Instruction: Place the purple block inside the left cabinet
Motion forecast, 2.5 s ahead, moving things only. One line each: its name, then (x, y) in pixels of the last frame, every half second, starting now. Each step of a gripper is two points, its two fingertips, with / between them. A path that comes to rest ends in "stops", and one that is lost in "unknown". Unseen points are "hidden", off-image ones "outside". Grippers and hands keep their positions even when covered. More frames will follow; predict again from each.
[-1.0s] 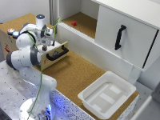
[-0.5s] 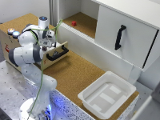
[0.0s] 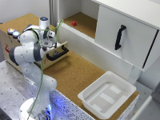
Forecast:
robot gripper: (42, 50)/(49, 47) (43, 49)/(47, 48) (50, 39)/(54, 38) (58, 29)/(61, 28) (66, 29)/(70, 28) (75, 30)/(78, 29)

